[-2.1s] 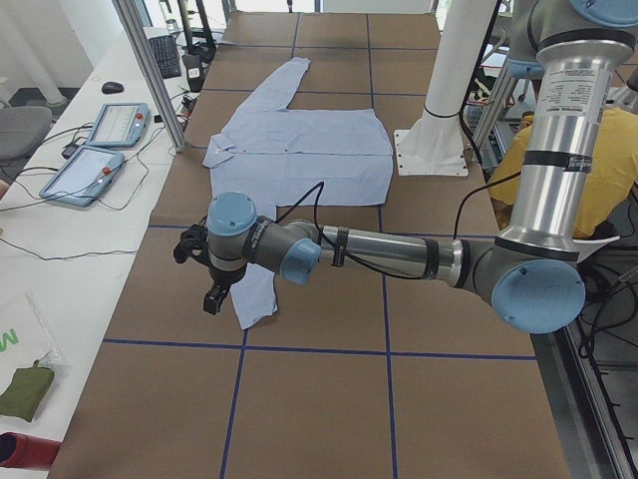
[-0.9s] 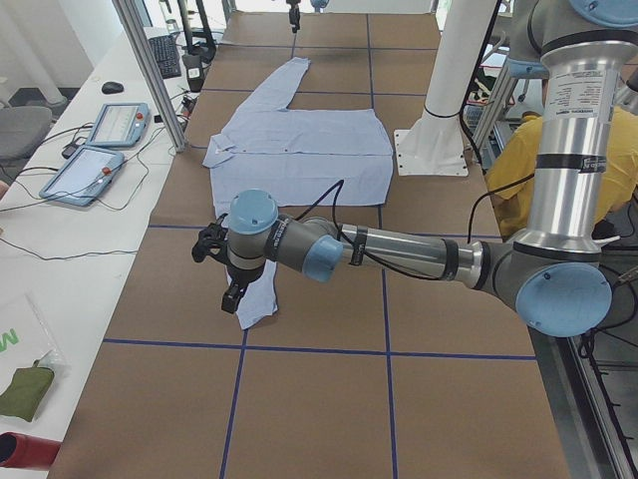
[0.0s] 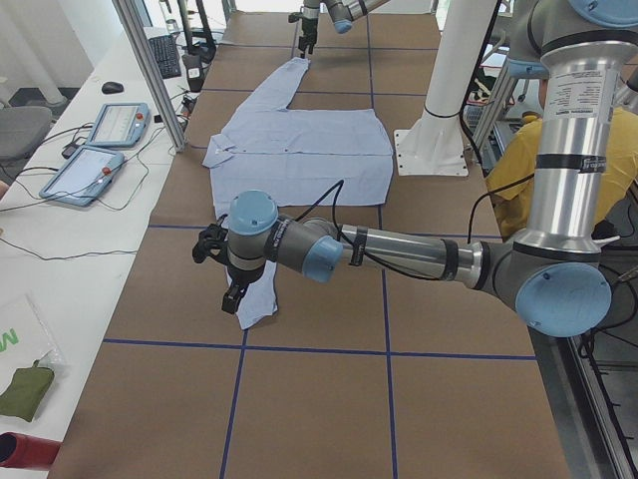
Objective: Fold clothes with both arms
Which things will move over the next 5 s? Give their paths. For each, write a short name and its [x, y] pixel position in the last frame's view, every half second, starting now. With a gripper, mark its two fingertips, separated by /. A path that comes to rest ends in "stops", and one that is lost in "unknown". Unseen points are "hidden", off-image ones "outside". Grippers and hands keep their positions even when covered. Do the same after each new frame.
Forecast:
robot's right gripper: [304, 59]/[311, 55] [305, 62]/[312, 58] [305, 63]/[311, 59] [305, 63]/[306, 62] [292, 56]/[292, 55] [272, 73]/[272, 73] [261, 114]/[261, 114] [263, 134]/[263, 134] [265, 139]/[265, 139] [262, 143]/[262, 143] [262, 146]/[263, 146]

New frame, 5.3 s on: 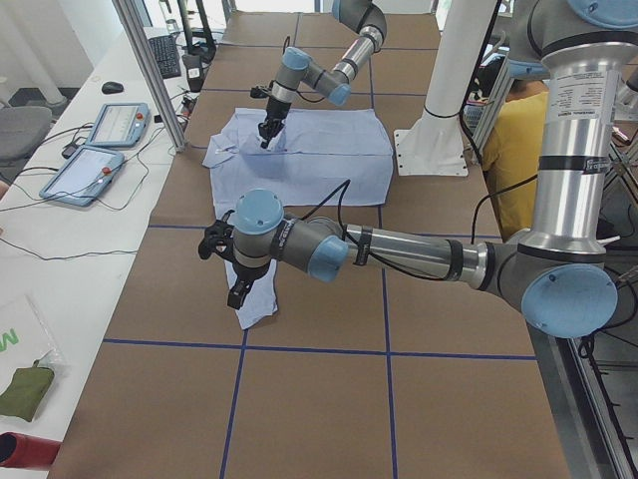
robot's left gripper: [239, 302]/[256, 272] [237, 300]/[255, 270] [241, 305]/[255, 274] [262, 305]/[265, 277] [271, 316]/[272, 293] [269, 314]/[269, 297] [267, 314]/[268, 297] [268, 317]/[269, 300] [270, 318]/[271, 304] [266, 295]/[266, 295] [248, 202]/[248, 202]
robot's right gripper: [264, 149]/[264, 148] [262, 151]/[270, 149] [259, 146]/[274, 144] [263, 128]/[277, 128] [265, 121]/[279, 121] [265, 120]/[279, 120] [265, 120]/[279, 120] [265, 120]/[279, 120] [265, 120]/[279, 120] [265, 116]/[278, 117] [258, 96]/[272, 97]

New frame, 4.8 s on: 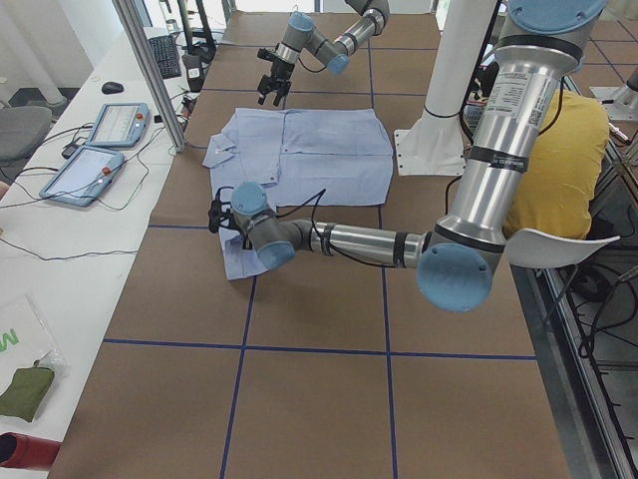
light blue shirt: [289, 171] [293, 165] [297, 159] stops
robot's left gripper: [250, 238]/[250, 238] [256, 151]/[256, 150] [267, 117]/[267, 117] [283, 107]/[283, 107] [289, 108]/[289, 106] [289, 109]/[290, 88] [294, 122]/[296, 100] [283, 147]/[286, 124] [280, 159]/[282, 137] stops
robot's right gripper: [261, 105]/[275, 106] [255, 73]/[268, 73] [260, 45]/[270, 43] [262, 41]/[271, 40] [262, 38]/[271, 37] [261, 41]/[272, 40] [288, 80]/[302, 78] [336, 106]/[349, 101] [360, 114]/[371, 108] [365, 114]/[376, 107] [367, 115]/[376, 109]

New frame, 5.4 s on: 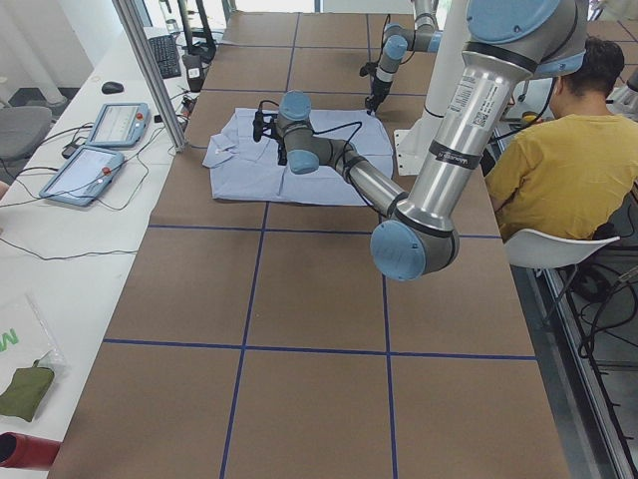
light blue shirt: [298, 157] [298, 156] [298, 156] [298, 156] [298, 156] [298, 156] [298, 156] [297, 156] [292, 155] [287, 155] [281, 155]
robot's left gripper: [281, 161]/[282, 138] [293, 168]/[292, 145] [336, 188]/[332, 167] [366, 196]/[360, 178] [375, 203]/[368, 187] [378, 208]/[371, 191] [381, 206]/[375, 194] [379, 197]/[379, 196] [384, 188]/[384, 188] [375, 166]/[374, 166] [316, 153]/[316, 153]
robot's right gripper: [369, 114]/[373, 111] [372, 110]/[372, 110] [371, 106]/[372, 106] [371, 105]/[371, 105] [371, 106]/[371, 106] [371, 106]/[371, 106] [371, 106]/[371, 106] [371, 106]/[371, 106] [371, 102]/[371, 102] [359, 89]/[359, 89] [326, 81]/[326, 81]

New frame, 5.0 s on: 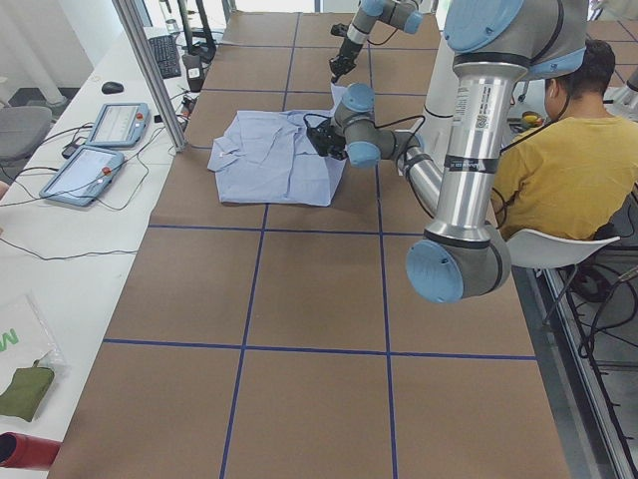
light blue shirt: [282, 155] [268, 153] [265, 154] [264, 155] stops
robot's left gripper: [318, 154]/[318, 153] [282, 150]/[281, 150] [260, 163]/[260, 163] [238, 176]/[238, 175] [229, 185]/[228, 185] [225, 190]/[225, 190] [222, 195]/[221, 193] [226, 196]/[217, 175] [231, 193]/[222, 170] stops
robot's right gripper: [328, 81]/[328, 81] [294, 69]/[294, 69] [274, 78]/[274, 78] [263, 90]/[264, 90] [259, 101]/[259, 101] [256, 105]/[256, 105] [248, 104]/[252, 105] [243, 94]/[259, 98] [278, 96]/[295, 99] [292, 105]/[308, 106] [297, 110]/[310, 111]

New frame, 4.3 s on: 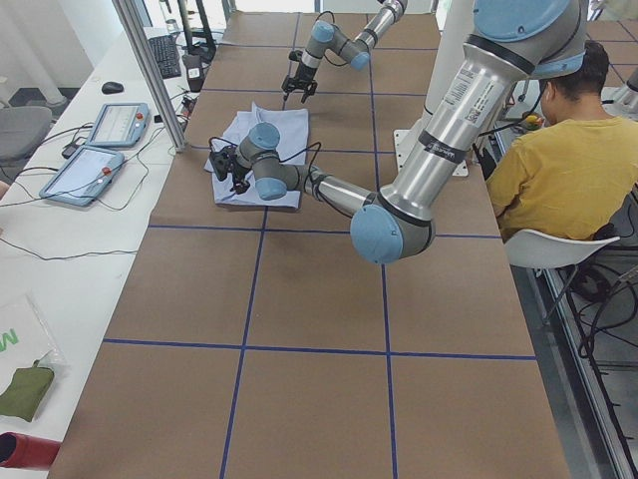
light blue shirt: [260, 159] [260, 159] [260, 159] [266, 154] [288, 147] [319, 139] [341, 134] stops
robot's left gripper: [232, 189]/[222, 166] [232, 188]/[223, 165] [232, 189]/[222, 166] [232, 189]/[223, 166] [240, 175]/[231, 152] [263, 162]/[255, 139] [297, 167]/[287, 143] [323, 176]/[312, 157] [331, 186]/[320, 169] [328, 187]/[322, 176] [326, 186]/[322, 181]
robot's right gripper: [287, 102]/[303, 103] [295, 108]/[310, 109] [299, 112]/[308, 112] [306, 108]/[306, 108] [337, 100]/[337, 100] [385, 100]/[386, 100] [403, 97]/[409, 93] [363, 84]/[378, 81] [341, 84]/[357, 83] stops

